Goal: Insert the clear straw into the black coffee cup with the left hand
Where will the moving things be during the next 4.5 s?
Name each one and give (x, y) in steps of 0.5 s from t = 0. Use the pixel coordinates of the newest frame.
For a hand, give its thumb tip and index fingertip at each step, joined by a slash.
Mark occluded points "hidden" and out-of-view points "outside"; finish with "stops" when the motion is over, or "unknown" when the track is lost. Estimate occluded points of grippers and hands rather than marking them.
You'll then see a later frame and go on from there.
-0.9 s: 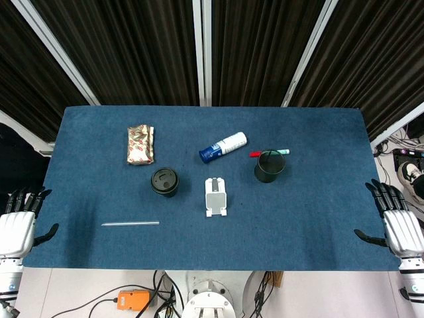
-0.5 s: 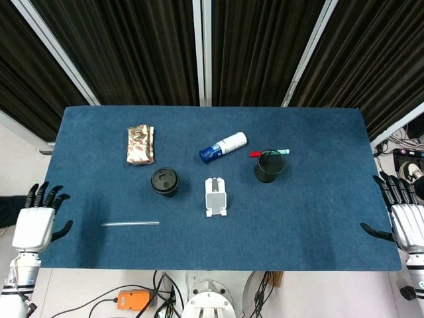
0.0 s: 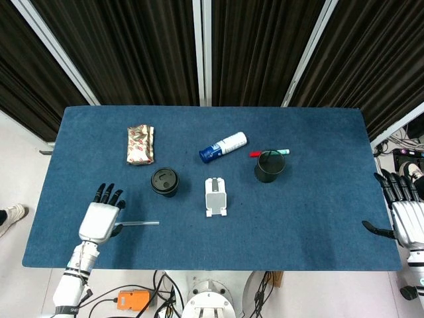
clear straw: (131, 223) (130, 223) (129, 223) (127, 219) (126, 185) (148, 171) (161, 166) (163, 169) (163, 173) (163, 182)
left robot hand: (122, 225)/(124, 203) (134, 228)/(137, 208) (135, 227)/(138, 210) (133, 221)/(133, 206) (128, 186)/(126, 179) (149, 172)/(145, 164) (162, 168)/(157, 158) (163, 171)/(158, 160) (163, 175)/(159, 165) (160, 179)/(155, 161)
right robot hand: (362, 221)/(374, 173) (361, 221)/(372, 174) (360, 222)/(371, 175) (358, 224)/(369, 177) (347, 232)/(350, 185) (347, 233)/(351, 185) (348, 233)/(352, 185) (348, 233)/(353, 185) stops

